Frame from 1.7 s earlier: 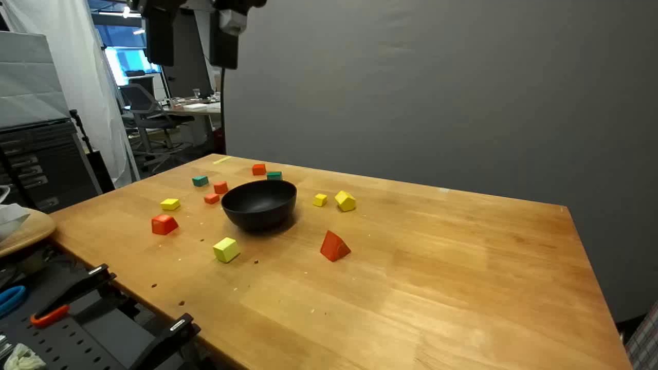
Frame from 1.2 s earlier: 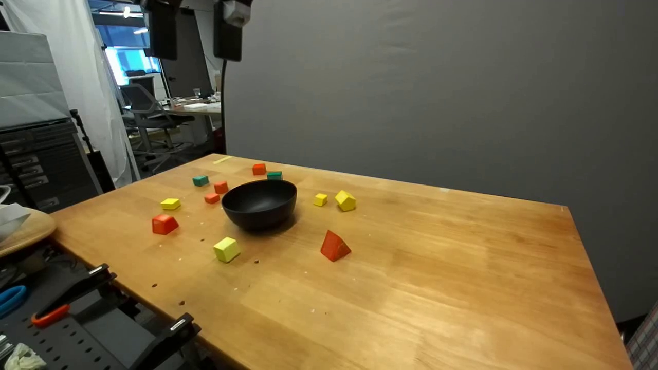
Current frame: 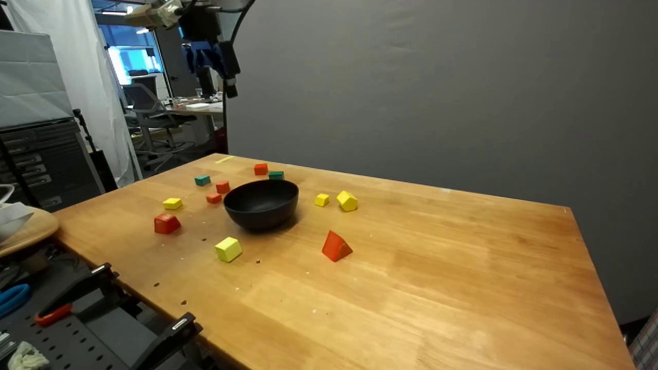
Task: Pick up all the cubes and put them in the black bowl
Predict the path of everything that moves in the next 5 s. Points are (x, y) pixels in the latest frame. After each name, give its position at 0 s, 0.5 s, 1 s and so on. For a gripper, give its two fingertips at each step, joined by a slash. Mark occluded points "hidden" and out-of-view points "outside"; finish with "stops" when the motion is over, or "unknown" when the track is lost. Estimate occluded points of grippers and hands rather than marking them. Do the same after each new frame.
teal rectangular block: (275, 176) (275, 176) (275, 176) (275, 176) (275, 176) (275, 176) (279, 176) (280, 173) (273, 158) (259, 152) (251, 166)
gripper: (233, 96)/(210, 94) (240, 100)/(217, 98) (257, 129)/(234, 127) (268, 154)/(247, 151) (280, 175)/(260, 170) (277, 187)/(264, 182) (287, 182)/(276, 179) (288, 180)/(281, 178) (274, 160)/(266, 158) (257, 148)/(251, 145) (249, 177)/(245, 172)

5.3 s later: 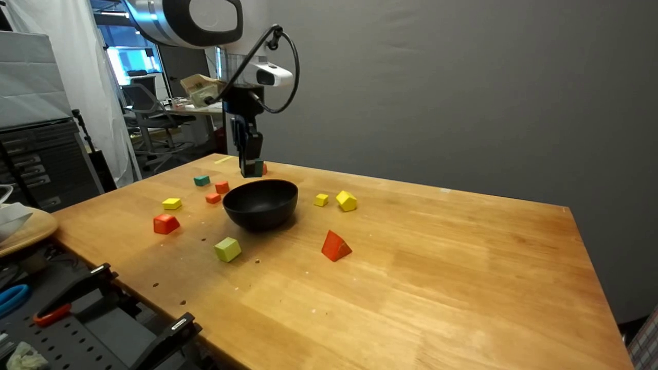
teal rectangular block: (253, 168) (255, 209) stops
red rectangular block: (259, 169) (259, 169) (259, 169) (259, 169) (259, 169) (259, 169) (259, 169) (260, 166) (266, 152) (265, 153) (262, 164)
gripper: (250, 174)/(246, 169) (248, 168)/(236, 157) (252, 118)/(229, 114) (257, 123)/(233, 121) (266, 143)/(241, 142) (268, 156)/(242, 157) (267, 168)/(243, 169) (267, 170)/(256, 171) (275, 152)/(263, 153) (281, 153)/(269, 153) (271, 189)/(259, 186)

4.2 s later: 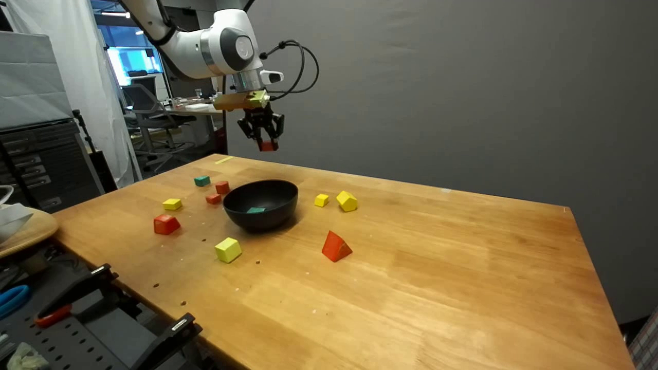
red rectangular block: (267, 146) (264, 157) (260, 168) (256, 180) (247, 203) (245, 209) stops
gripper: (276, 149)/(264, 150) (281, 165)/(270, 164) (265, 193)/(254, 189) (257, 188)/(248, 183) (257, 185)/(237, 176) (215, 160)/(187, 153) (196, 176)/(157, 169) (193, 187)/(159, 180) (177, 196)/(147, 191) (179, 212)/(148, 207) (179, 226)/(149, 220)

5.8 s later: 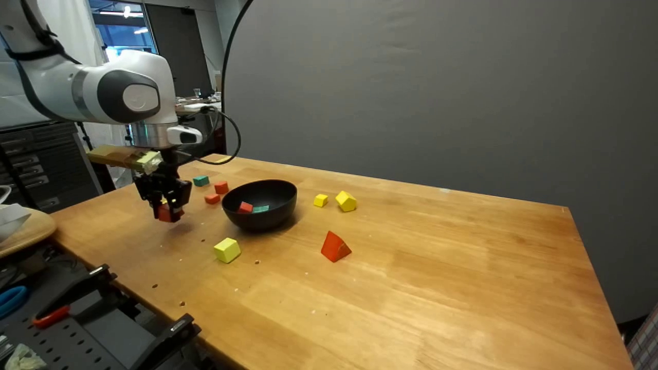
large red block: (170, 212) (213, 164) (250, 171) (257, 183) (265, 195) (269, 202) stops
small red cube: (221, 187) (221, 187) (221, 187) (221, 187) (221, 187) (221, 187) (221, 187) (223, 186) (218, 176) (242, 159) hidden
gripper: (177, 219)/(162, 216) (222, 169)/(208, 167) (257, 179)/(243, 178) (252, 181)/(228, 178) (228, 150)/(199, 149) (235, 166)/(206, 165) (235, 190)/(208, 187) (231, 191)/(215, 190) (227, 180)/(213, 179) (250, 161)/(236, 161) (253, 183)/(239, 183)

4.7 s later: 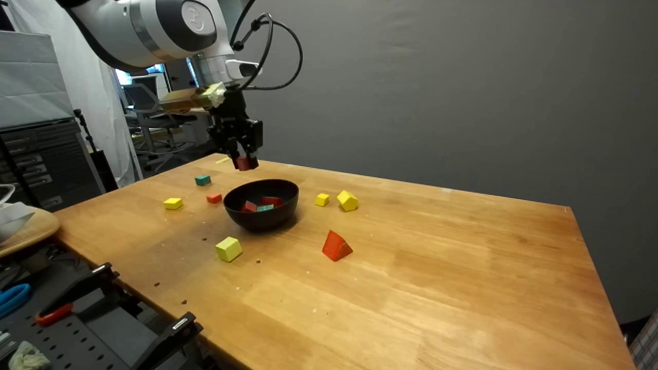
teal cube: (200, 181) (200, 181) (200, 181) (200, 181) (200, 181) (200, 181) (200, 181) (206, 175) (224, 148) (248, 167) (265, 181)
gripper: (254, 167)/(240, 168) (253, 181)/(235, 180) (223, 144)/(193, 144) (191, 126)/(157, 128) (199, 150)/(168, 149) (212, 168)/(184, 166) (216, 178)/(194, 176) (218, 177)/(207, 177) (235, 148)/(224, 148) (273, 150)/(263, 151) (279, 187)/(269, 185)

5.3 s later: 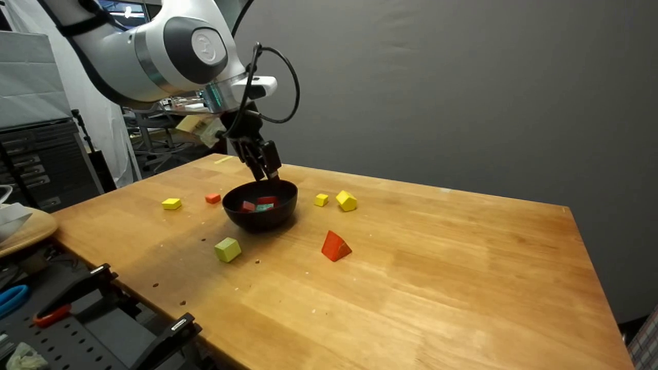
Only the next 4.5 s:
large yellow block: (345, 201) (345, 201) (345, 201) (345, 201) (345, 193) (344, 183) (342, 172) (288, 161) (274, 192) (281, 201)
gripper: (277, 185)/(262, 179) (298, 163)/(279, 155) (293, 169)/(276, 158) (333, 181)/(314, 172) (356, 198)/(340, 183) (360, 208)/(352, 197) (359, 187)/(351, 179) (304, 157)/(295, 150) (280, 181)/(266, 173) (248, 138)/(221, 131)

